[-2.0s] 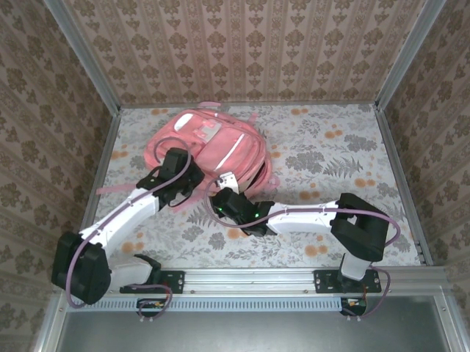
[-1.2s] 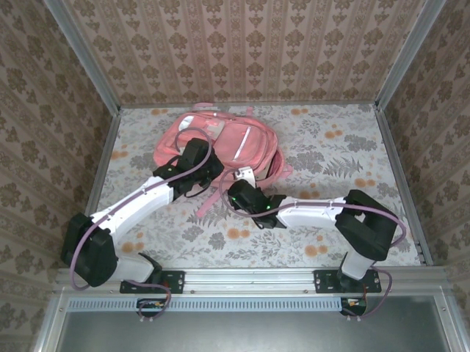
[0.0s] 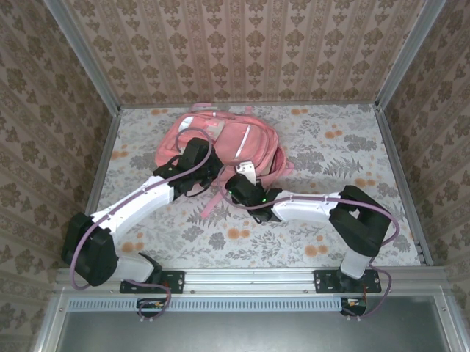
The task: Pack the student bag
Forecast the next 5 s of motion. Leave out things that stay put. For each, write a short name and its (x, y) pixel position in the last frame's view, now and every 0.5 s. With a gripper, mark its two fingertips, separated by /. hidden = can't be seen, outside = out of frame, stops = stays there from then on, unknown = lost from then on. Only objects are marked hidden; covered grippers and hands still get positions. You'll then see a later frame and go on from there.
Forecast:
pink backpack: (220, 151) (220, 152) (220, 152) (221, 153) (222, 153) (214, 156) (206, 159) (201, 162) stops
robot's left gripper: (220, 167)/(220, 167) (214, 170)/(214, 170) (186, 178)/(187, 178) (222, 196)/(232, 186) (243, 196)/(251, 188) (236, 190)/(236, 190) (199, 201)/(199, 201) (164, 202)/(167, 199) (207, 215)/(213, 207) (231, 198)/(237, 186) (233, 207)/(237, 196)
robot's right gripper: (242, 183)/(242, 183) (252, 182)/(252, 182) (269, 187)/(270, 187) (262, 192)/(262, 192) (260, 193)/(260, 193) (256, 195)/(257, 195) (261, 189)/(261, 189) (251, 192)/(251, 192) (248, 197)/(249, 197) (252, 194)/(253, 194) (253, 193)/(253, 193)

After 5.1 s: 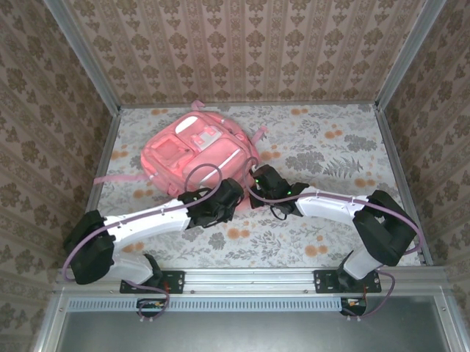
pink backpack: (201, 161) (201, 161) (198, 163) (189, 169) (182, 172) stops
robot's left gripper: (231, 208)/(235, 196) (225, 205)/(229, 192) (218, 202)/(218, 202) (181, 206)/(181, 206) (163, 219)/(167, 209) (189, 227)/(195, 214) (197, 215)/(202, 204) (195, 210)/(195, 210) stops
robot's right gripper: (253, 193)/(253, 193) (252, 193)/(252, 193) (251, 193)/(251, 193) (241, 191)/(241, 191) (248, 188)/(248, 188) (245, 196)/(250, 194) (237, 204)/(243, 200) (222, 207)/(228, 203) (215, 212)/(219, 208) (220, 206)/(220, 206) (225, 199)/(226, 198)

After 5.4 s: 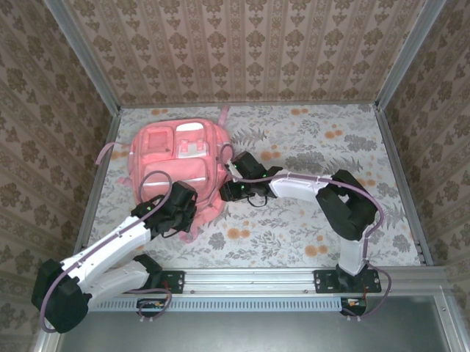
pink backpack: (181, 172) (179, 171) (185, 170) (189, 171) (186, 169) (180, 165) (180, 162) stops
robot's left gripper: (192, 211)/(192, 211) (193, 211)/(193, 211) (191, 209)/(191, 209) (191, 212)/(191, 212) (192, 211)/(192, 211) (192, 207)/(192, 207) (186, 209)/(186, 209) (188, 209)/(188, 209) (197, 207)/(201, 197) (196, 203)/(200, 190) (200, 197)/(200, 197)
robot's right gripper: (222, 195)/(228, 194) (221, 192)/(222, 192) (230, 189)/(230, 189) (227, 180)/(234, 181) (218, 193)/(226, 196) (212, 181)/(212, 182) (212, 154)/(212, 155) (220, 166)/(228, 172) (233, 177)/(241, 177) (227, 192)/(234, 189) (225, 194)/(232, 190)

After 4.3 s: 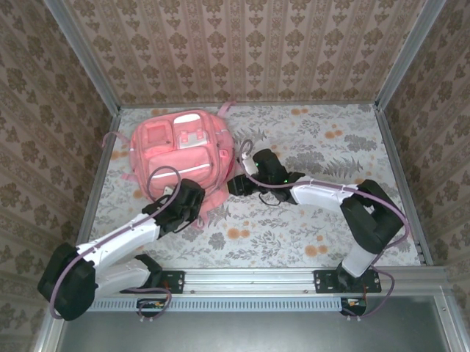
pink backpack: (181, 161) (181, 161) (181, 161) (181, 161) (181, 163) (179, 169) (175, 171) (179, 163) stops
robot's left gripper: (196, 205)/(200, 193) (198, 201)/(201, 191) (198, 198)/(198, 198) (197, 199)/(197, 199) (191, 200)/(191, 200) (175, 212)/(175, 212) (177, 214)/(177, 214) (203, 197)/(210, 185) (153, 178)/(174, 159) (119, 183)/(145, 175) (130, 168)/(155, 163)
robot's right gripper: (227, 186)/(234, 183) (226, 192)/(233, 188) (219, 196)/(226, 191) (217, 195)/(218, 194) (220, 193)/(221, 192) (230, 184)/(230, 183) (227, 172)/(232, 171) (251, 148)/(264, 147) (288, 143)/(314, 144) (322, 169)/(349, 171) (317, 163)/(342, 164)

